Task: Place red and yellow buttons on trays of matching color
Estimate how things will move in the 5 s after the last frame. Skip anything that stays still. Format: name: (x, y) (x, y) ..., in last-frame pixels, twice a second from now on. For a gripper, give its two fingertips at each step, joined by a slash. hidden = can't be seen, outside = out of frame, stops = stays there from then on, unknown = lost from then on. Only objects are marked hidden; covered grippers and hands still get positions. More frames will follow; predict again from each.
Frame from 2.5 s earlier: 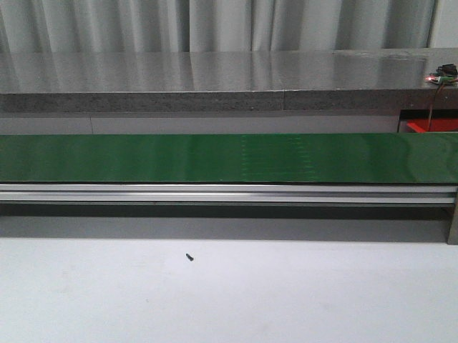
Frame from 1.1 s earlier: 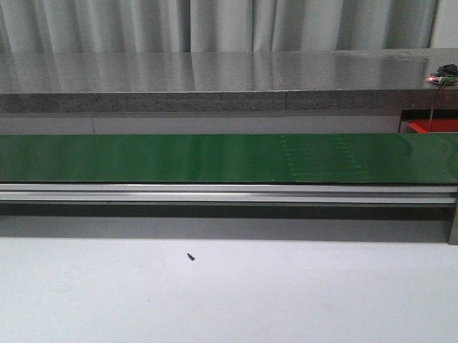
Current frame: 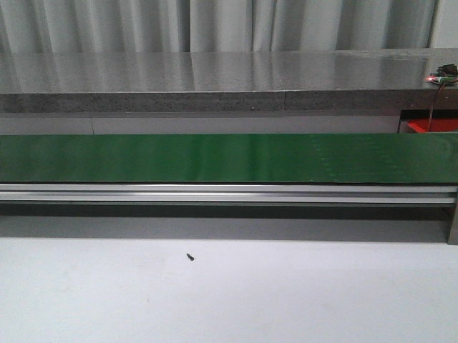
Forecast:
red mushroom push button: hidden hidden hidden hidden hidden (1, 139) (6, 135) (19, 133) (31, 133) (41, 133) (54, 133)

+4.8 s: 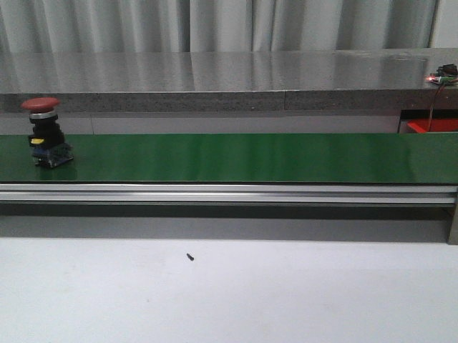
red mushroom push button: (47, 133) (64, 133) (79, 133) (94, 133) (112, 133) (131, 133) (149, 133) (166, 133) (183, 133) (198, 133) (214, 133)
red mushroom push button: hidden hidden hidden hidden hidden hidden (0, 144) (4, 132) (12, 130) (25, 130) (38, 130)
robot's right gripper: outside outside outside outside outside outside outside outside outside (328, 33)/(382, 31) (252, 85)/(286, 76)

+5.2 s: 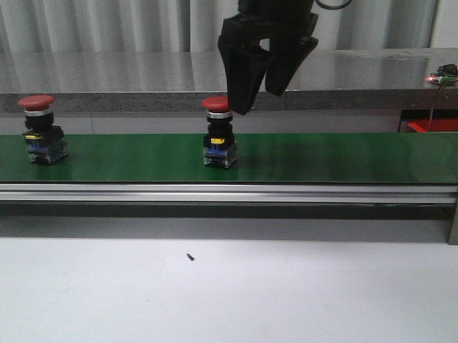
red mushroom push button: (220, 133) (237, 131) (268, 103) hidden hidden hidden hidden hidden hidden hidden hidden
red mushroom push button: (43, 130) (58, 130) (75, 130) (89, 130) (105, 130) (122, 129) (138, 129) (154, 129) (171, 129) (189, 129) (206, 129)
robot's right gripper: (246, 107)/(276, 96) (236, 127)/(257, 118) (250, 115)/(266, 110) (418, 38)/(439, 37) outside outside outside outside (394, 31)/(431, 34) (286, 42)/(314, 40) (251, 68)/(272, 63)

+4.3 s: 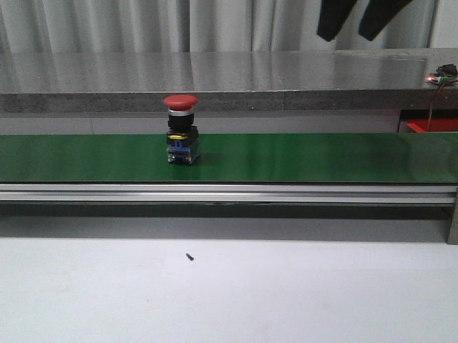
red mushroom push button: (182, 129) (199, 129) (215, 129) (231, 129) (248, 129) (263, 131) (311, 81) (426, 51) hidden hidden hidden
robot's right gripper: (327, 38)/(360, 39) (254, 44)/(276, 40) (249, 110)/(269, 104) (249, 127)/(268, 120) (248, 130)/(268, 123) (253, 129)/(265, 124) (293, 82)/(306, 77) (419, 45)/(437, 43) outside outside outside

